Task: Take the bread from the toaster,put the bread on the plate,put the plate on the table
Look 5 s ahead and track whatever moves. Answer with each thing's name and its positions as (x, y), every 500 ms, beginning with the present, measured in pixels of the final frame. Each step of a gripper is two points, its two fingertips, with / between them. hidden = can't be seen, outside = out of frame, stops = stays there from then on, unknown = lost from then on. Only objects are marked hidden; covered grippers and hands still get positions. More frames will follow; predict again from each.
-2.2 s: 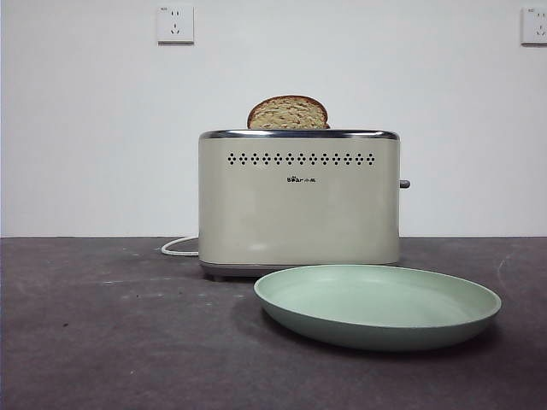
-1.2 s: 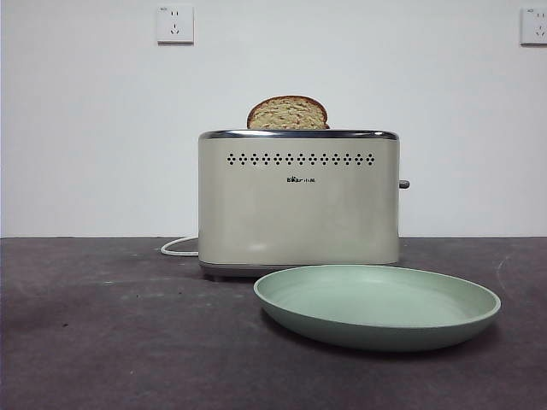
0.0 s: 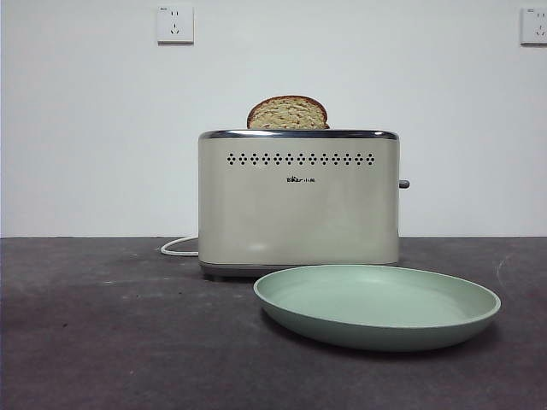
slice of bread: (288, 154) (288, 154) (288, 154) (288, 154) (288, 154) (288, 154) (288, 152) (289, 148) (292, 122) (289, 53) hidden
left gripper: outside outside outside (249, 11)/(215, 33) (276, 79)/(243, 85) (289, 109)/(259, 110) (282, 118)/(266, 118) (276, 120)/(271, 118) (279, 93)/(274, 91) (277, 48)/(272, 46) outside

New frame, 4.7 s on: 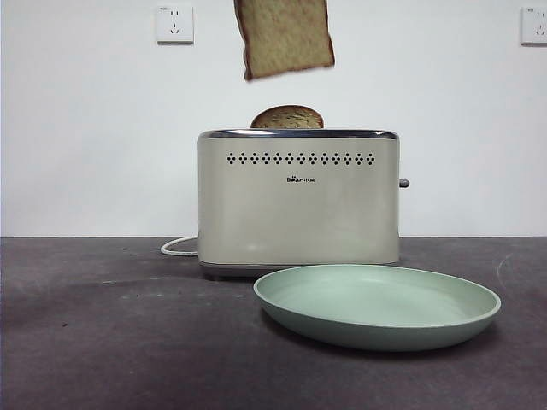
slice of bread: (283, 19) hidden hidden hidden hidden hidden hidden hidden (287, 35) (262, 98) (265, 108)
pale green plate: (378, 306) (378, 306) (378, 306) (378, 306) (378, 306) (379, 306) (370, 282) (323, 175) (278, 110) (265, 125) (271, 134)
left gripper: outside outside outside outside outside outside outside outside (220, 0)/(214, 19) (213, 74)/(202, 92) (243, 20)/(205, 103)
right gripper: outside (478, 90)/(545, 135) (459, 166)/(538, 209) (442, 235)/(517, 271) (442, 286)/(492, 297) (458, 296)/(467, 298) (450, 265)/(457, 268) (417, 172)/(423, 178) (383, 114)/(388, 121) (374, 119)/(380, 125) (378, 120)/(384, 127)

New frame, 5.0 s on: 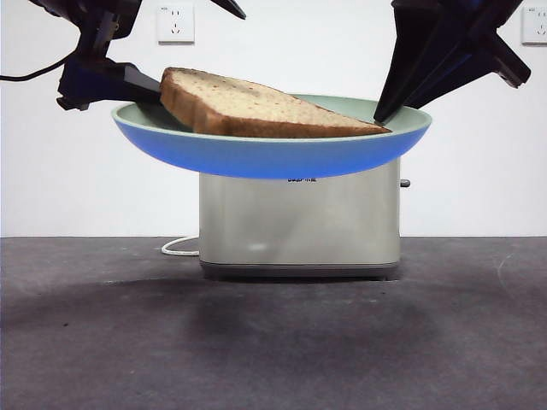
slice of bread: (265, 108) (269, 92) (306, 119) (385, 201) (389, 293) (391, 304) stops
pale green plate: (272, 134) (271, 123) (310, 129) (388, 208) (393, 300) (395, 311) stops
left gripper: (244, 17)/(205, 103) (236, 1)/(208, 29) outside outside outside outside outside outside outside outside outside
right gripper: (379, 120)/(385, 127) (383, 116)/(389, 122) (414, 120)/(421, 126) (475, 198)/(481, 202) (475, 287)/(488, 291) (466, 254)/(515, 272) (462, 74)/(544, 127) outside outside outside outside

